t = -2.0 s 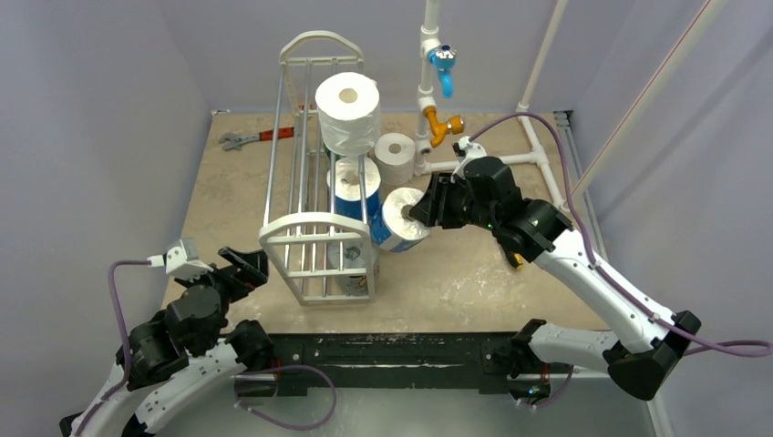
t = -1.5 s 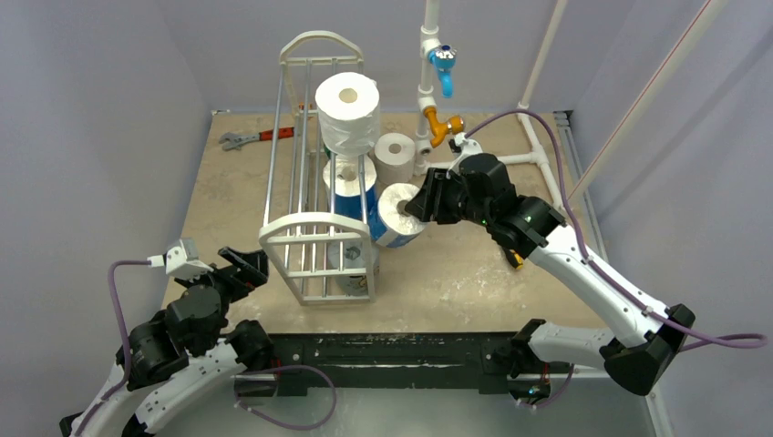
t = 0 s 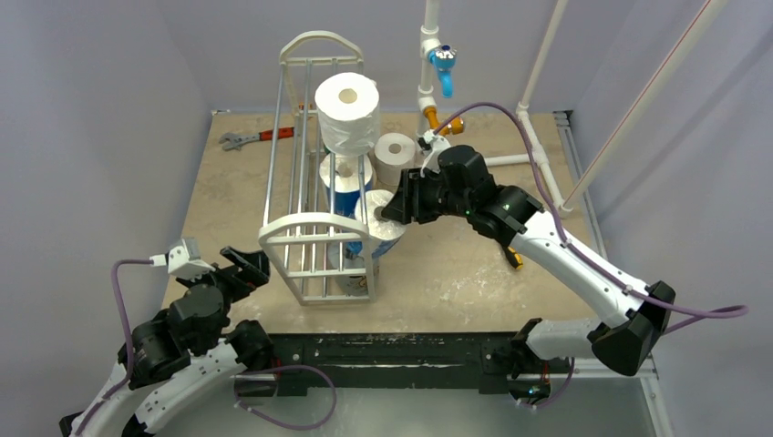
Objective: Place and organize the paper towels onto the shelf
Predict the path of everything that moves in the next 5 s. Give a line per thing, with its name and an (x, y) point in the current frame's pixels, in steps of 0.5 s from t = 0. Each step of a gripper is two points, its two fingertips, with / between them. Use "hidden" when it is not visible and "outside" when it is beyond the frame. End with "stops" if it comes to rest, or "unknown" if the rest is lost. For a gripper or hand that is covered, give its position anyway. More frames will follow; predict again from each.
blue-wrapped paper roll: (376, 223) (370, 224) (364, 225) (359, 226) (362, 226) (360, 228) stops
robot's left gripper: (235, 265)/(266, 250) (236, 264)/(267, 250) (237, 265)/(268, 250) (238, 265)/(269, 250) (239, 263)/(271, 248) (241, 262)/(273, 247) (241, 262)/(273, 247) (234, 264)/(267, 249) (229, 268)/(261, 252) (222, 274)/(253, 257) (220, 274)/(251, 256)
robot's right gripper: (385, 212)/(398, 209) (378, 212)/(391, 209) (366, 212)/(390, 206) (380, 204)/(406, 198) (406, 224)/(411, 224) (388, 227)/(393, 226) (386, 226)/(399, 224) (411, 196)/(438, 207) (402, 179)/(420, 202) (396, 162)/(405, 188) (397, 152)/(403, 179)

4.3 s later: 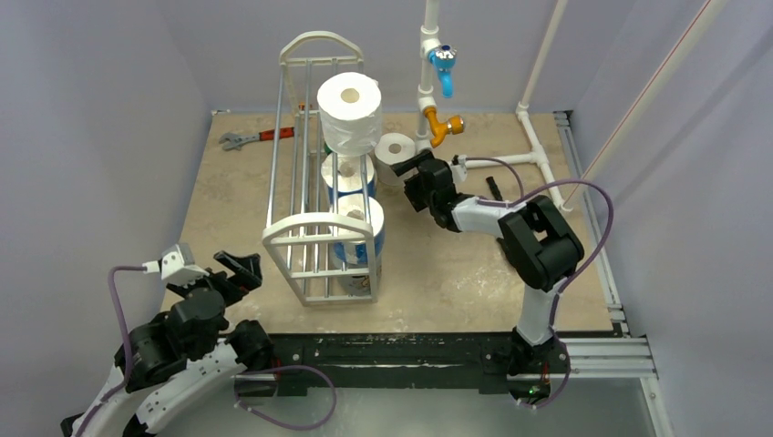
blue-wrapped paper roll: (358, 231) (358, 231) (358, 231) (358, 231) (358, 231) (358, 231) (358, 231) (358, 231) (357, 230) (353, 226) (340, 225)
robot's left gripper: (224, 271)/(255, 255) (220, 274)/(252, 257) (220, 274)/(251, 256) (220, 274)/(251, 256) (219, 274)/(251, 257) (214, 267)/(246, 254) (217, 261)/(252, 271) (239, 262)/(271, 285) (270, 249)/(290, 262) (272, 243)/(279, 247) (254, 236)/(261, 238)
robot's right gripper: (394, 165)/(407, 190) (396, 155)/(403, 182) (395, 144)/(400, 171) (394, 142)/(396, 160) (401, 169)/(406, 189) (396, 175)/(406, 195) (405, 185)/(418, 203) (402, 192)/(417, 208) (402, 192)/(417, 208) (401, 192)/(416, 208) (398, 168)/(412, 188)

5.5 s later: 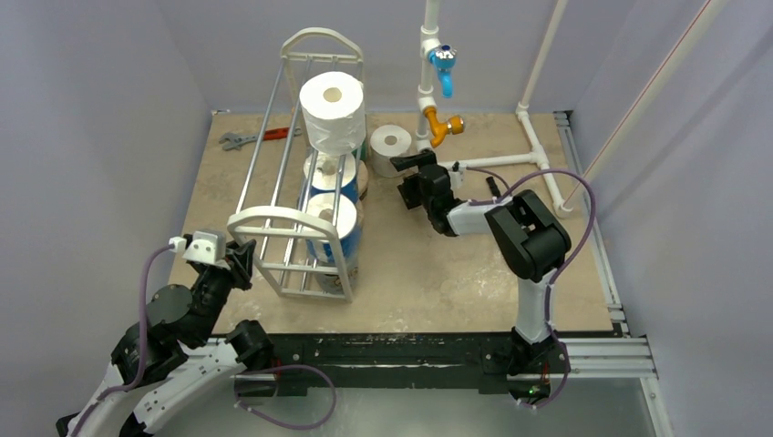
white paper roll: (391, 151) (391, 151) (391, 151) (393, 159) (395, 168) (395, 181) (395, 191) (394, 191) (394, 188) (394, 188) (410, 189)
robot's right gripper: (393, 158)/(400, 185) (392, 155)/(395, 181) (394, 152)/(395, 180) (394, 154)/(395, 178) (401, 168)/(403, 191) (419, 202)/(426, 227) (402, 193)/(416, 211) (397, 193)/(412, 210) (392, 183)/(408, 200) (392, 183)/(407, 198) (409, 188)/(418, 193)

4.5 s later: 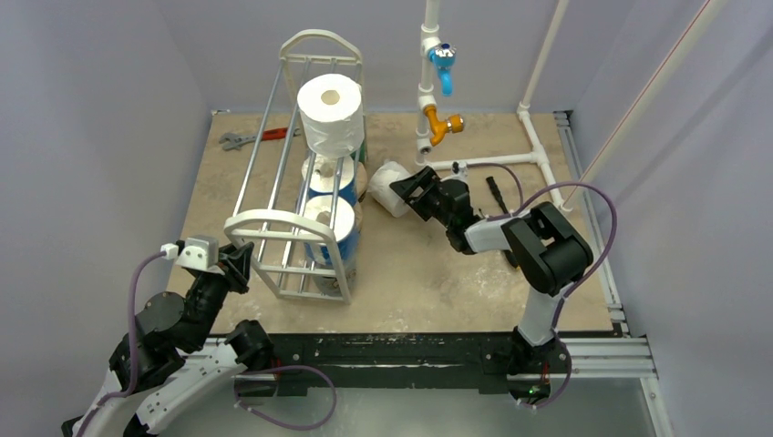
blue-wrapped paper roll: (329, 229) (329, 229) (330, 229) (330, 229) (330, 229) (330, 229) (335, 229) (338, 230) stops
white paper roll: (394, 188) (412, 190) (419, 230) (419, 261) (420, 263) (420, 263) (420, 263) (419, 262) (417, 260) stops
robot's left gripper: (244, 240)/(250, 241) (244, 240)/(251, 241) (246, 240)/(252, 242) (247, 241)/(253, 242) (241, 248)/(261, 250) (230, 255)/(252, 258) (247, 254)/(268, 258) (265, 253)/(282, 259) (250, 254)/(270, 259) stops
robot's right gripper: (392, 184)/(406, 198) (412, 188)/(422, 192) (421, 235)/(436, 230) (414, 270)/(426, 261) (401, 274)/(434, 251) (445, 237)/(482, 240) (436, 250)/(467, 257) (433, 255)/(463, 261) (424, 256)/(453, 260) (422, 248)/(453, 253) (419, 250)/(445, 254)

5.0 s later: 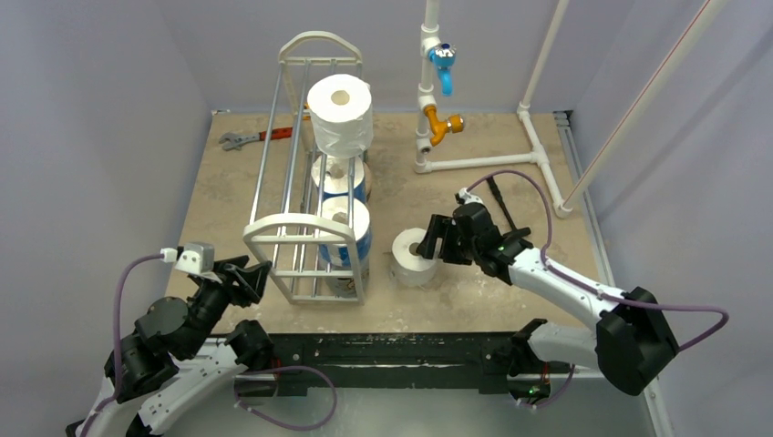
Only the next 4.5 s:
white paper roll: (414, 257) (426, 242) (437, 170) (401, 163) (374, 157) (351, 160) (341, 163) (325, 164) stops
robot's left gripper: (248, 256)/(268, 261) (248, 257)/(268, 261) (248, 257)/(268, 261) (247, 257)/(267, 261) (247, 257)/(267, 260) (247, 257)/(267, 261) (247, 257)/(267, 260) (247, 257)/(267, 260) (245, 257)/(267, 261) (204, 265)/(235, 260)
robot's right gripper: (419, 250)/(443, 253) (436, 233)/(451, 235) (456, 163)/(471, 163) (422, 154)/(434, 152) (391, 152)/(402, 148) (372, 149)/(384, 146) (364, 152)/(379, 149) (362, 146)/(381, 143) (360, 144)/(383, 141) (402, 175)/(430, 167)

